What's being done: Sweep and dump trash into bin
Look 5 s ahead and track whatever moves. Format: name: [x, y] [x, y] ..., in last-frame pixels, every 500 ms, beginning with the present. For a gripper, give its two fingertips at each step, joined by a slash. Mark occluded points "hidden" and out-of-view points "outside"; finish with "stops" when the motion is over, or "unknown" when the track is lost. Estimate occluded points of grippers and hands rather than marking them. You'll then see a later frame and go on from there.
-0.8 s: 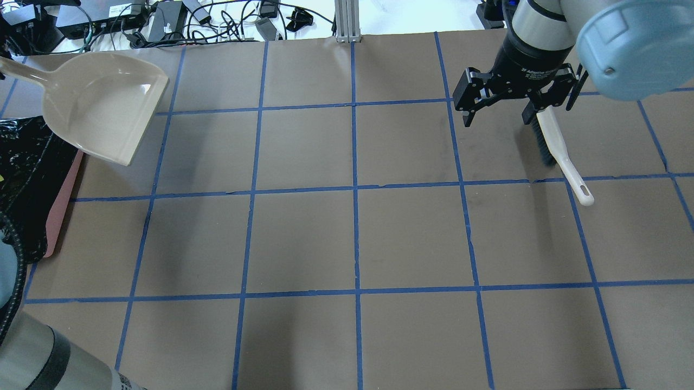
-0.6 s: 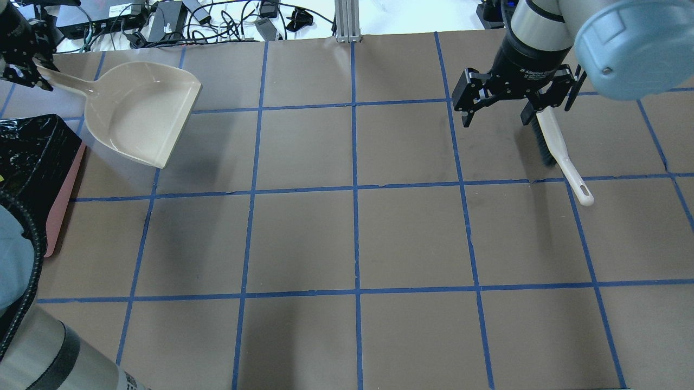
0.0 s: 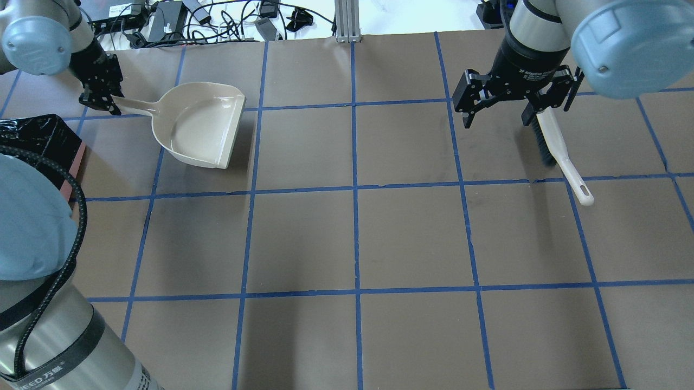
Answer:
beige dustpan: [192, 122] [211, 120] [217, 126] [219, 132] [221, 138] stops
robot's left gripper: [117, 114]/[122, 104] [140, 117]/[143, 107] [146, 119]/[149, 108] [154, 129]/[157, 118] [151, 132]/[154, 120] [151, 134]/[155, 123] [148, 136]/[154, 116] [124, 123]/[132, 93] [106, 104]/[115, 67] [91, 84]/[116, 49] [89, 74]/[133, 51]

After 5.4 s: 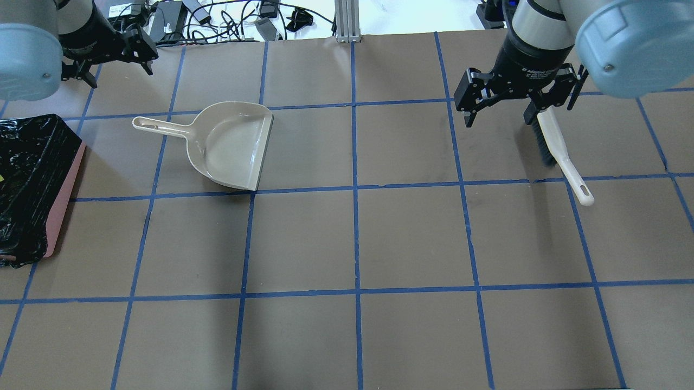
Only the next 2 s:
robot's left gripper: [98, 84]/[149, 72] [121, 105]/[176, 101] [146, 118]/[201, 121] [168, 123]/[223, 127] [185, 134]/[238, 136]

